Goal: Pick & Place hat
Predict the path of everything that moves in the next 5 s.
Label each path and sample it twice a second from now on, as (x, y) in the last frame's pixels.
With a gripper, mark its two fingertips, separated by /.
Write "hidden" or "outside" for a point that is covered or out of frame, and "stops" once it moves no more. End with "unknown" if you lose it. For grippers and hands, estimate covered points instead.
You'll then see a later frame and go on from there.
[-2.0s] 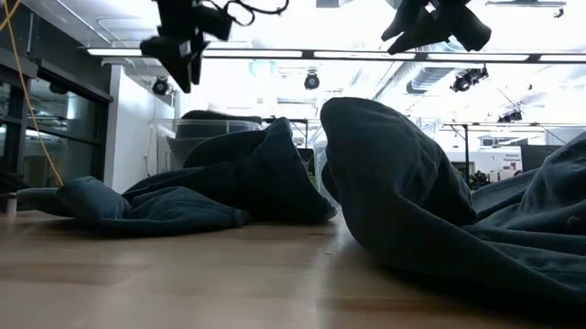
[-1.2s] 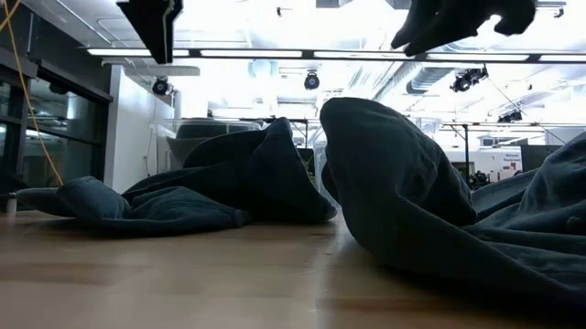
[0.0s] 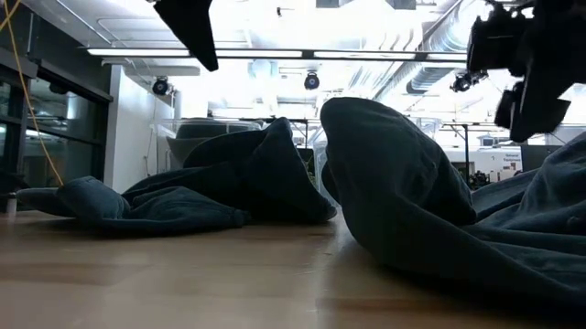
dark teal baseball cap: (462, 208) (462, 208) (462, 208) (462, 208) (462, 209) (468, 209) (498, 183) (491, 118) (449, 57) (407, 59) (403, 44)
robot's left gripper: (212, 69)/(216, 71) (213, 69)/(216, 72) (213, 69)/(216, 71) (213, 69)/(216, 71) (211, 70)/(214, 72) (213, 70)/(217, 71) (214, 69)/(217, 71) (217, 69)/(221, 69) (218, 68)/(222, 69) (222, 67)/(227, 66) (225, 66)/(231, 64)
robot's right gripper: (528, 115)/(518, 138) (534, 136)/(540, 183) (517, 147)/(534, 197) (498, 160)/(515, 213) (490, 168)/(501, 218) (500, 181)/(502, 204) (514, 186)/(514, 188) (505, 125)/(504, 126) (453, 50)/(453, 50) (429, 32)/(429, 32) (426, 8)/(426, 8)

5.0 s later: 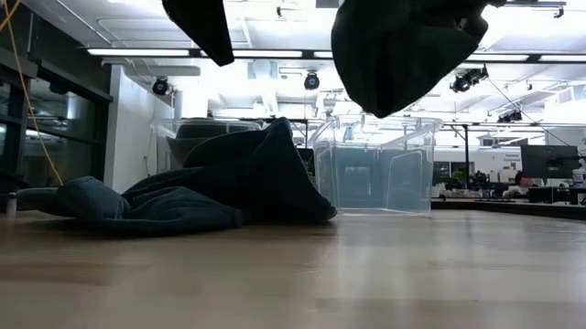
dark teal baseball cap: (403, 44) (396, 56) (392, 56) (387, 54) (385, 50) (386, 46) (386, 43) (385, 41) (385, 41) (383, 40) (381, 38)
robot's left gripper: (225, 66)/(231, 64) (229, 63)/(236, 63) (292, 36)/(309, 34) (309, 42)/(325, 35) (318, 40)/(329, 29) (317, 52)/(328, 46) (315, 55)/(341, 63) (314, 42)/(345, 53) (318, 29)/(344, 39) (330, 33)/(331, 33) (331, 32)/(331, 33)
robot's right gripper: (426, 8)/(426, 8) (421, 26)/(421, 26) (417, 30)/(417, 30) (412, 28)/(412, 28) (409, 23)/(409, 23) (413, 16)/(413, 16) stops

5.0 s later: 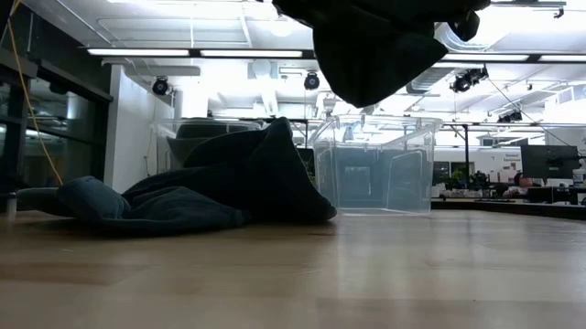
dark teal baseball cap: (381, 38) (382, 38) (386, 34) (385, 25) (385, 25) (379, 35) (375, 35) (375, 37) stops
robot's left gripper: (331, 32)/(331, 33) (331, 30)/(331, 30) (346, 17)/(346, 17) outside (352, 0)/(352, 0) (342, 11)/(342, 11) (339, 13)/(339, 13) stops
robot's right gripper: (412, 16)/(412, 17) (417, 5)/(417, 14) outside/(425, 4) outside outside outside outside outside/(434, 13) outside outside outside/(377, 6)

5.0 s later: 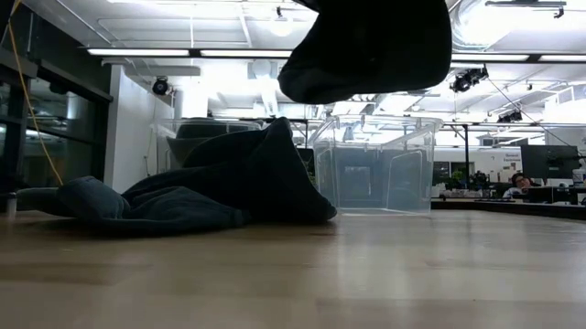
dark teal baseball cap: (374, 40) (372, 38) (376, 31) (385, 30) (389, 26) (394, 21) (402, 15) (410, 8) (417, 3) (417, 2) (401, 3)
robot's left gripper: (339, 17)/(339, 17) (338, 19)/(338, 19) (340, 18)/(341, 18) outside outside outside (295, 19)/(321, 21) (353, 48)/(375, 34) (369, 23)/outside (367, 6)/outside (371, 2)/outside
robot's right gripper: outside/(377, 6) (383, 4)/(381, 8) (385, 6)/(385, 6) (395, 8)/(395, 8) (399, 7)/(399, 7) outside outside outside outside outside outside

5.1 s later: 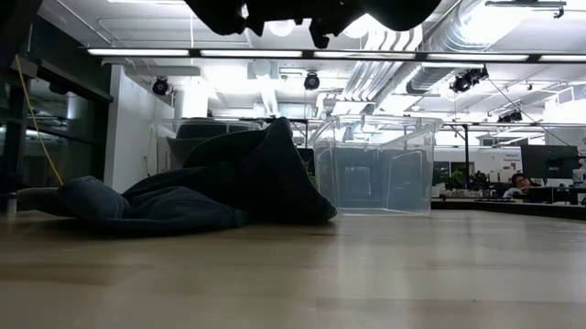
dark teal baseball cap: (398, 4) (399, 5) (401, 11) (400, 23) (392, 36) (388, 37) (385, 37) (375, 53) (370, 63) (377, 63) (393, 64)
robot's left gripper: (372, 3)/outside (376, 2)/(377, 1) (377, 11)/(377, 11) (370, 39)/(370, 39) (367, 61)/(367, 60) (366, 55)/(366, 55) (370, 49)/(370, 48) (370, 50)/(370, 46) (370, 49)/(370, 44) (372, 53)/(375, 25) (364, 58)/(369, 26)
robot's right gripper: outside outside outside outside outside (437, 26)/(427, 6) (429, 47)/(418, 28) (421, 41)/(420, 39) (418, 36)/(418, 36) (421, 34)/(421, 34) (427, 34)/(427, 34)

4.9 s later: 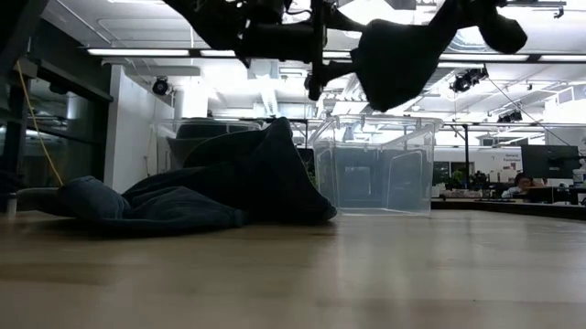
dark teal baseball cap: (396, 60) (381, 78) (366, 95) (362, 121) (363, 138) (365, 154) (368, 164) (371, 172) stops
robot's left gripper: (369, 63)/(373, 29) (330, 46)/(339, 19) (312, 47)/(325, 24) (309, 26)/(326, 1) (308, 3)/outside outside outside outside (296, 12)/outside (261, 78)/(283, 62) (249, 104)/(271, 90)
robot's right gripper: (427, 34)/(427, 34) (412, 38)/(412, 38) (393, 62)/(392, 61) (388, 97)/(388, 97) (386, 109)/(386, 109) (382, 127)/(382, 127) (392, 133)/(382, 122) (397, 106)/(386, 90) (392, 70)/(383, 61) (403, 43)/(391, 51) (359, 94)/(351, 101)

